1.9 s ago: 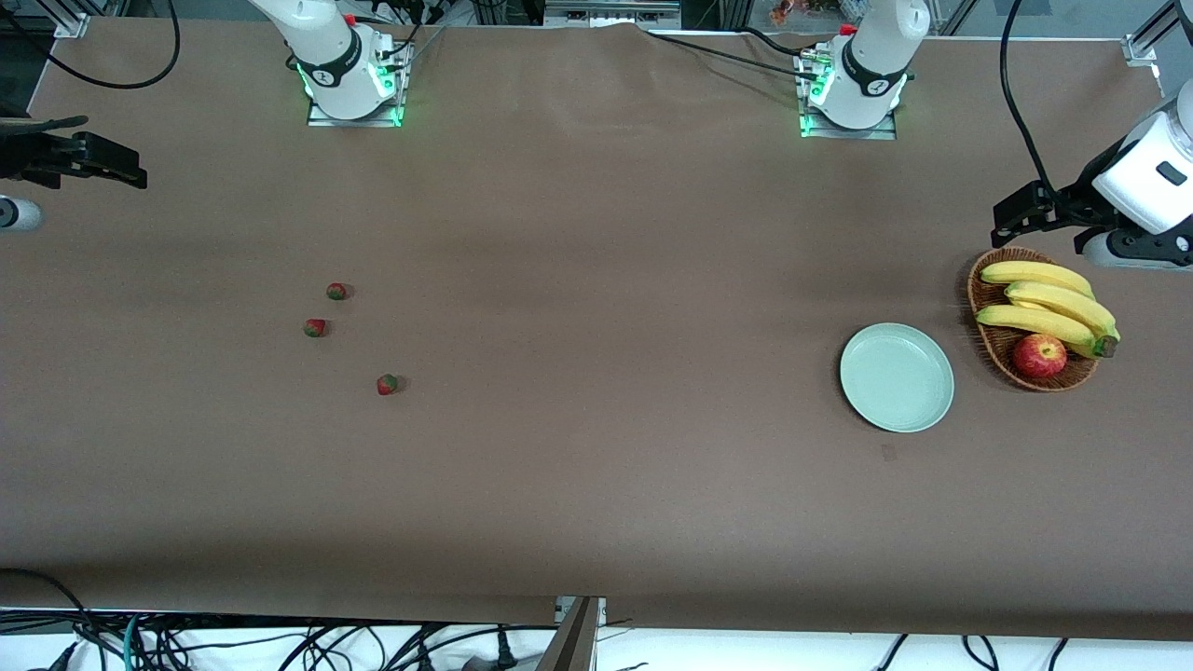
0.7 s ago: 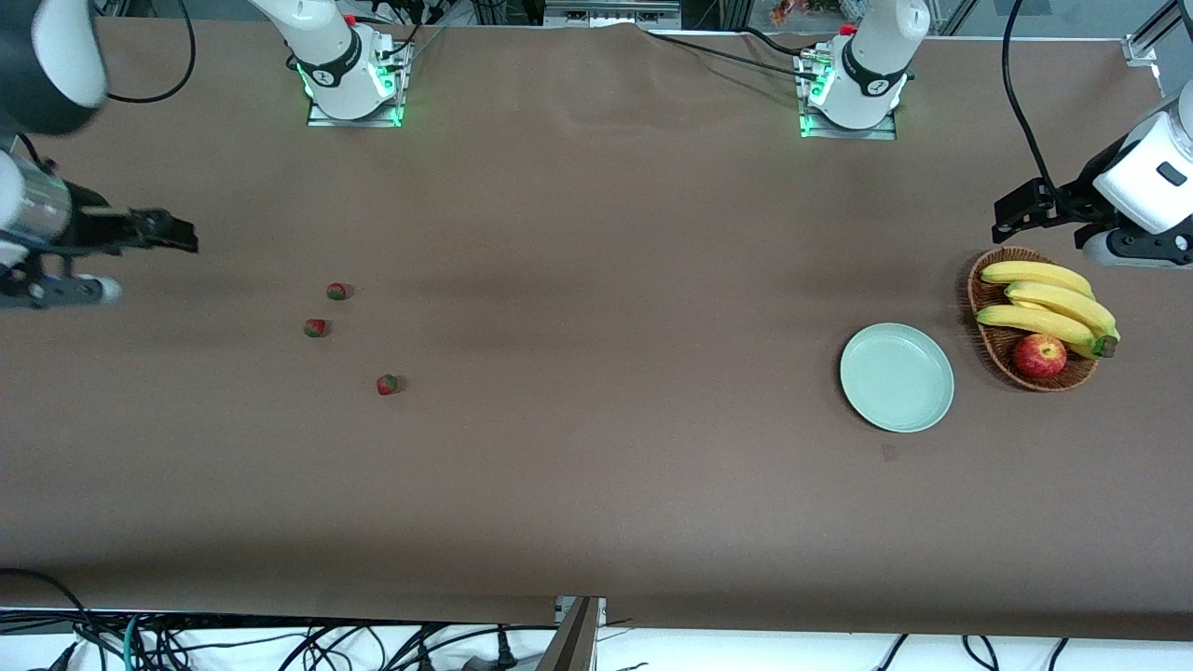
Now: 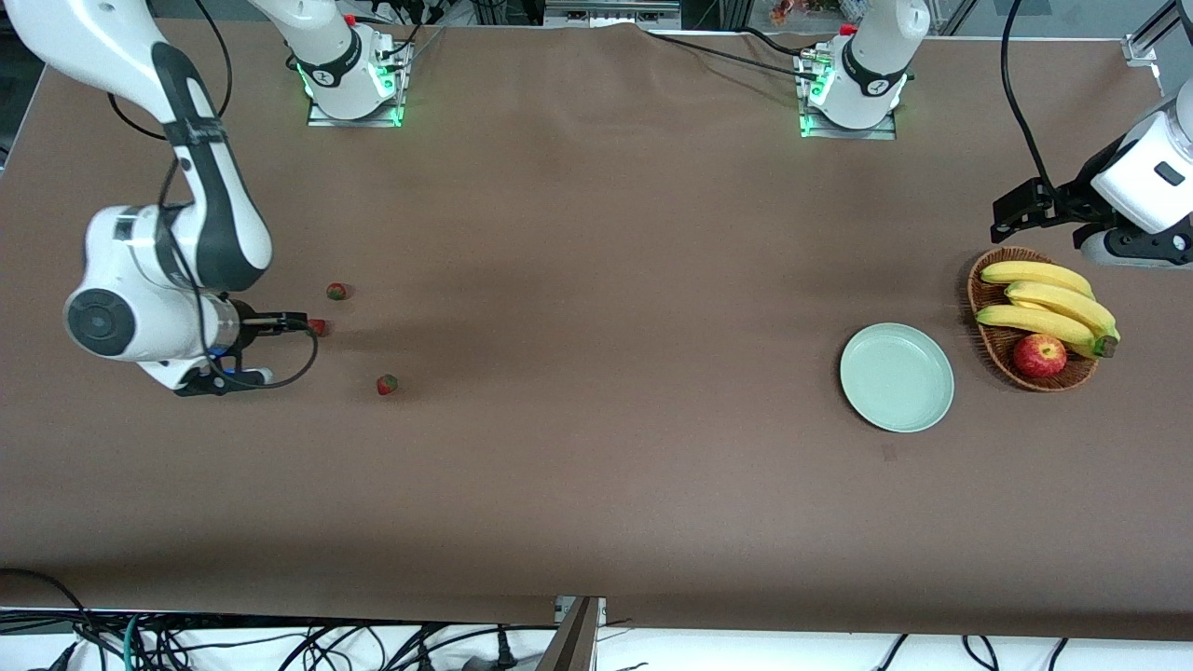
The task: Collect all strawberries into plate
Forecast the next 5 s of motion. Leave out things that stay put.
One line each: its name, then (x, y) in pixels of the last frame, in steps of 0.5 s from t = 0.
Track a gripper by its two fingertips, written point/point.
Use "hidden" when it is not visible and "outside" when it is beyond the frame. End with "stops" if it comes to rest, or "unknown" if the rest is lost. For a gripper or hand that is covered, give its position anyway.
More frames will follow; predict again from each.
red strawberry: (317, 328) (317, 328) hidden hidden hidden hidden hidden hidden (714, 324) stops
robot's left gripper: (995, 235)/(1071, 240) (995, 235)/(1071, 240) (995, 235)/(1071, 240) (996, 236)/(1072, 240) (997, 236)/(1073, 240) (1001, 236)/(1076, 240) (1001, 236)/(1077, 239) (1000, 236)/(1076, 239) (996, 240)/(1071, 244) (915, 278)/(978, 285) (762, 330)/(817, 329)
robot's right gripper: (244, 329)/(297, 324) (276, 334)/(324, 329) (286, 336)/(333, 331) (302, 330)/(326, 327) (305, 332)/(321, 330) (418, 337)/(435, 336) (599, 330)/(615, 333) (679, 315)/(694, 318) (677, 322)/(713, 329) (549, 348)/(602, 358) (438, 342)/(492, 346)

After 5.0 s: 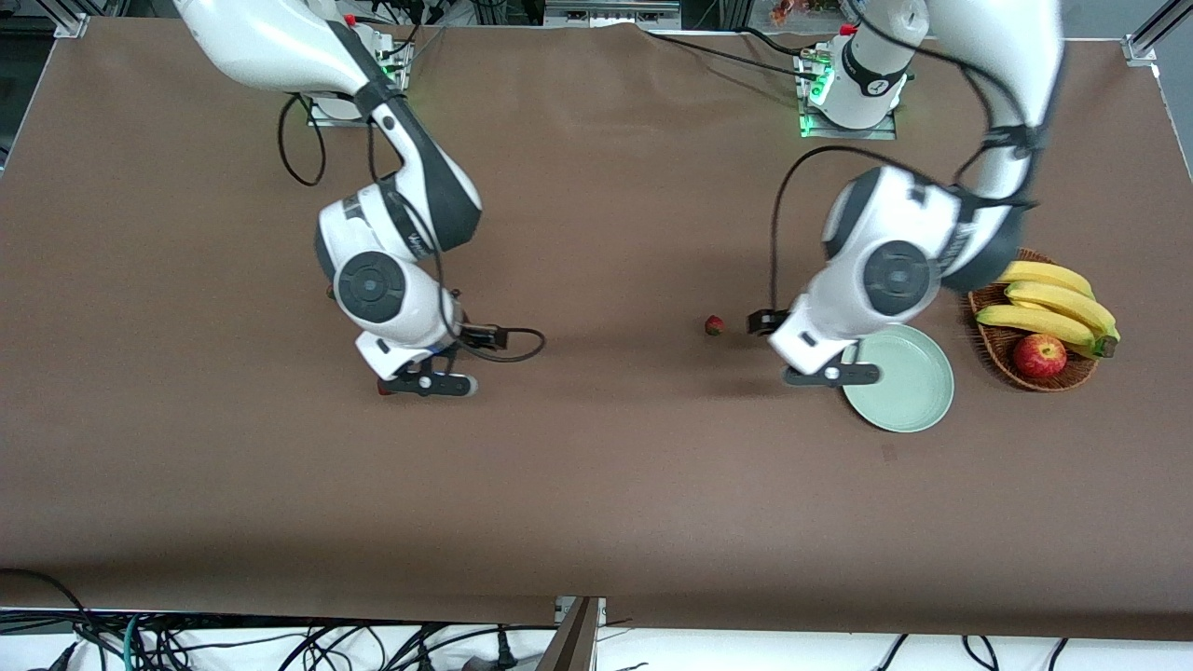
red strawberry: (714, 324) hidden hidden hidden hidden hidden hidden hidden hidden hidden (906, 382)
robot's left gripper: (766, 329)/(822, 328) (700, 330)/(749, 329) (693, 327)/(741, 326) (700, 324)/(728, 324) (748, 325)/(765, 326) (840, 342)/(858, 347) (894, 365)/(910, 374) (898, 374)/(918, 390) (907, 369)/(952, 404) (849, 348)/(902, 371) (804, 345)/(856, 361)
robot's right gripper: (441, 342)/(495, 347) (349, 310)/(403, 308) (308, 291)/(359, 289) (298, 292)/(346, 289) (309, 291)/(352, 288) (325, 291)/(341, 289) (351, 317)/(367, 315) (487, 339)/(504, 338) (634, 342)/(649, 344) (699, 334)/(714, 336) (661, 356)/(705, 367)

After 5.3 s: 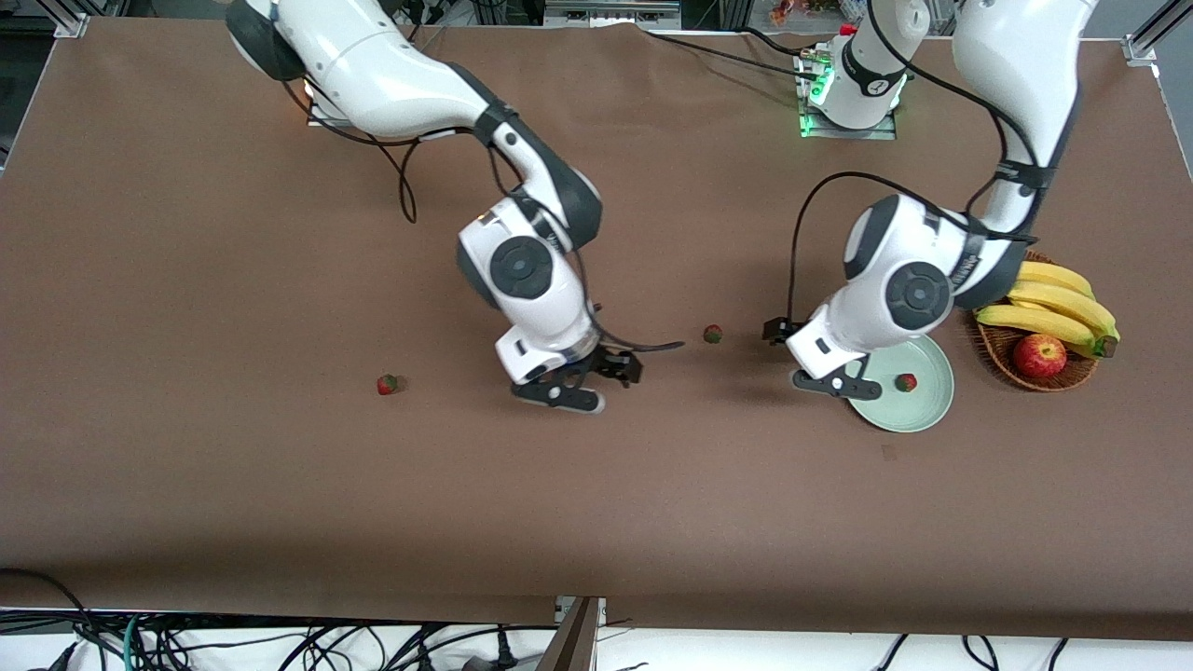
red strawberry: (712, 334) hidden hidden hidden hidden hidden hidden hidden hidden (884, 341) (884, 341)
robot's left gripper: (776, 340)/(827, 349) (698, 325)/(746, 327) (700, 333)/(736, 334) (711, 339)/(728, 340) (791, 341)/(810, 344) (872, 351)/(890, 358) (867, 349)/(887, 358) (867, 343)/(915, 362) (872, 337)/(926, 359) (877, 343)/(936, 363) (882, 338)/(942, 357)
robot's right gripper: (578, 372)/(630, 382) (462, 381)/(515, 377) (387, 364)/(437, 362) (351, 375)/(401, 372) (358, 377)/(404, 374) (376, 376)/(391, 375) (412, 374)/(412, 374) (413, 377)/(426, 376) (355, 389)/(404, 380) (359, 399)/(408, 389) (371, 399)/(395, 392)

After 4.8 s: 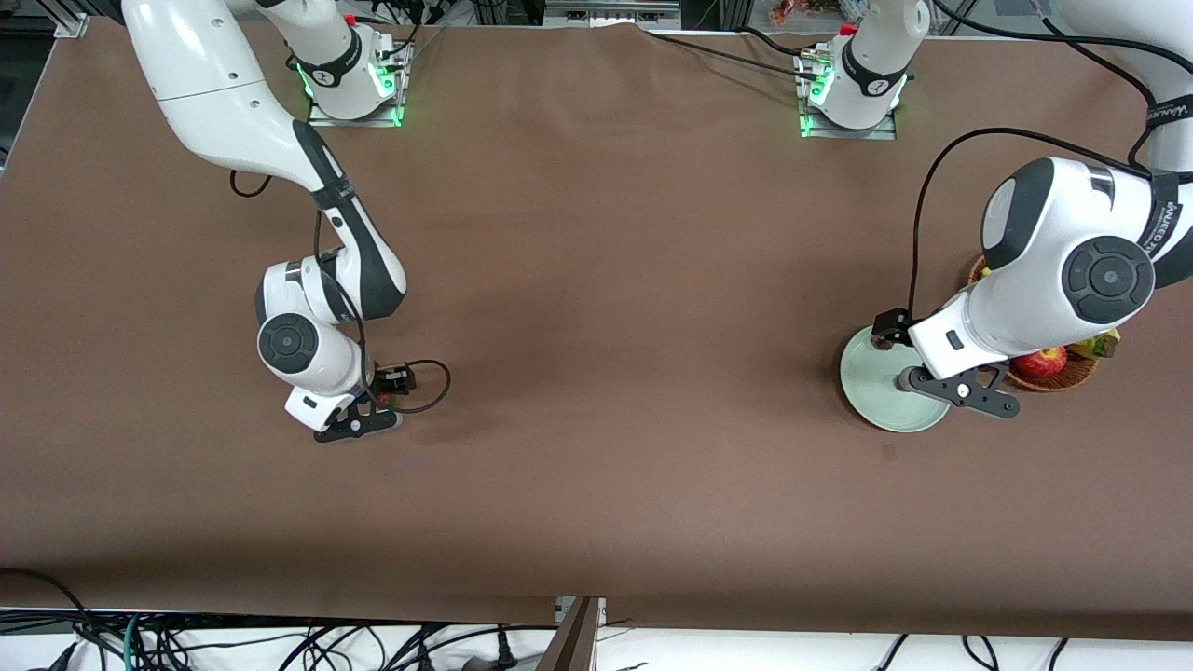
robot's left gripper: (883, 339)/(943, 359) (879, 337)/(938, 356) (875, 336)/(934, 356) (864, 335)/(924, 354) (860, 335)/(919, 354) (859, 335)/(917, 354) (791, 334)/(846, 349) (721, 344)/(772, 349) (688, 341)/(733, 333) (684, 339)/(717, 330) (717, 336)/(733, 331)
robot's right gripper: (362, 399)/(403, 390) (373, 399)/(390, 394) (409, 395)/(426, 390) (577, 354)/(594, 357) (691, 328)/(705, 333) (689, 331)/(720, 342) (590, 346)/(639, 361) (430, 342)/(488, 346) (237, 287)/(302, 278) (121, 224)/(199, 216) (62, 202)/(147, 200)

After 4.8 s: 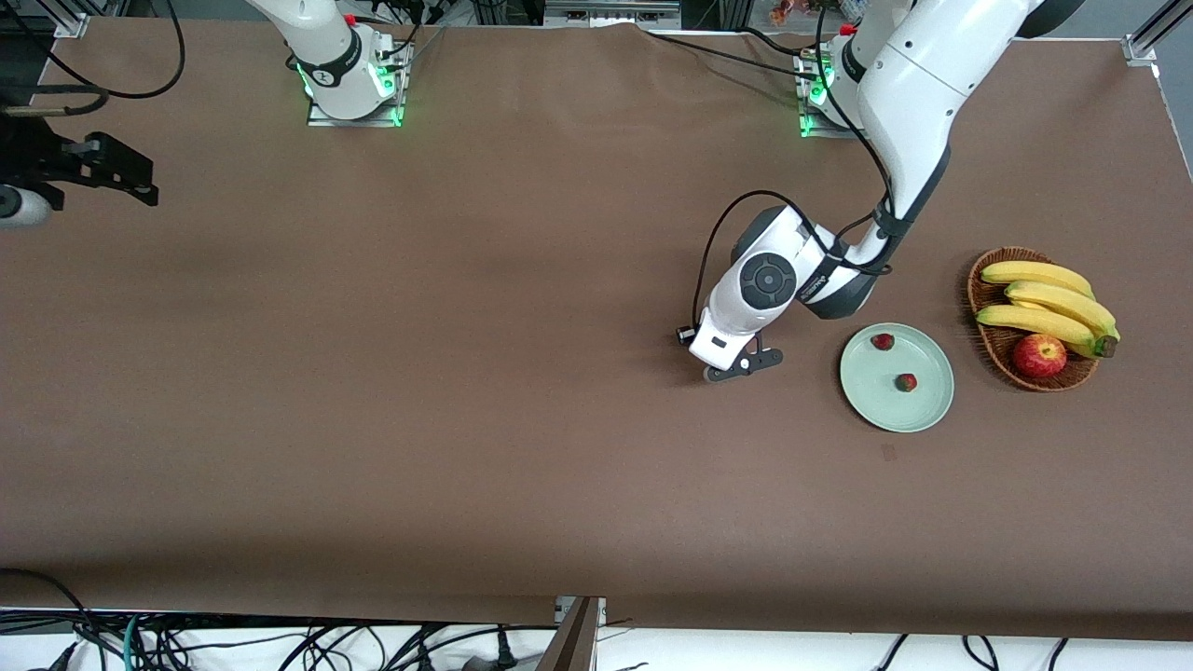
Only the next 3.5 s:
robot's left gripper: (695, 339)/(711, 335) (760, 333)/(778, 329) (842, 348)/(861, 352) (870, 378)/(891, 389) (881, 373)/(935, 400) (948, 335)/(1019, 363) (987, 275)/(1063, 282) (976, 253)/(1049, 257)

